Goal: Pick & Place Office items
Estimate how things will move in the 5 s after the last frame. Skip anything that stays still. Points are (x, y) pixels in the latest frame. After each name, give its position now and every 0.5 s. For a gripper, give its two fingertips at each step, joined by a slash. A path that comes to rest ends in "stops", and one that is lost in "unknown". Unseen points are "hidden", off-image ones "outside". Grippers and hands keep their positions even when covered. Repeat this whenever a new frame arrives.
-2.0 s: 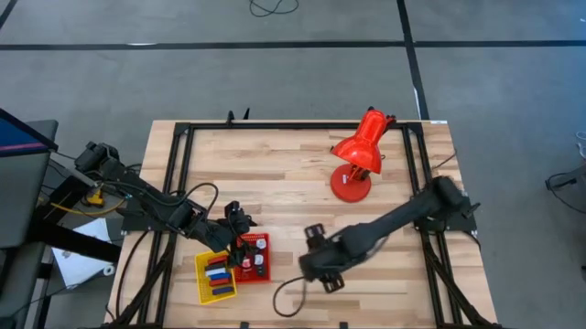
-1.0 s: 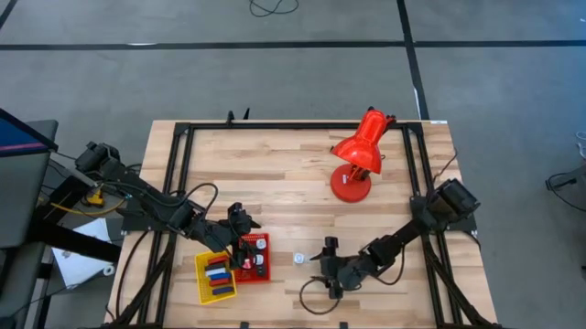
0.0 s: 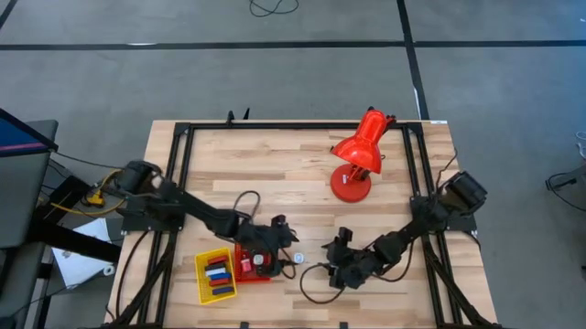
white-capped ink bottle: (299, 259) (299, 259) (299, 259) (299, 259) (299, 259) (283, 258) (263, 256) (247, 255) stops
robot's left gripper: (297, 242)/(296, 264) (300, 244)/(299, 265) (300, 245)/(299, 265) (298, 247)/(297, 265) (300, 248)/(298, 266) (300, 254)/(299, 262) (276, 255)/(275, 264) (248, 252)/(248, 260) (248, 247)/(247, 255) stops
robot's right gripper: (318, 263)/(321, 248) (319, 260)/(322, 245) (318, 258)/(322, 244) (317, 257)/(321, 242) (318, 256)/(322, 242) (318, 256)/(322, 242) (318, 256)/(322, 242) (315, 249)/(320, 236) stops

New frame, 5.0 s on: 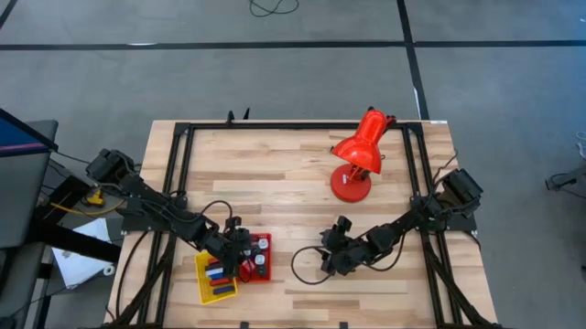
robot's left gripper: (250, 247)/(250, 257) (250, 247)/(250, 257) (252, 247)/(251, 258) (247, 246)/(246, 256) (246, 247)/(246, 258) (247, 248)/(247, 259) (247, 248)/(246, 258) (244, 224)/(242, 234) (228, 193)/(227, 204) (224, 186)/(224, 196) (231, 192)/(230, 202)
robot's right gripper: (314, 248)/(320, 234) (314, 248)/(320, 235) (315, 248)/(320, 234) (315, 248)/(320, 234) (315, 248)/(320, 234) (315, 248)/(320, 234) (314, 248)/(320, 234) (326, 243)/(328, 228) (341, 213)/(340, 199) (353, 195)/(355, 183) (363, 190)/(365, 177)

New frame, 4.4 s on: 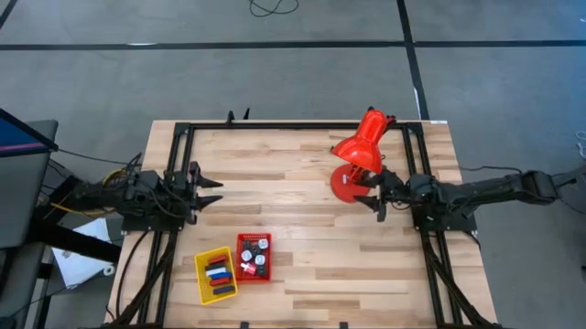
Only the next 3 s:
robot's right gripper: (352, 196)/(353, 183) (361, 192)/(363, 179) (367, 189)/(369, 174) stops

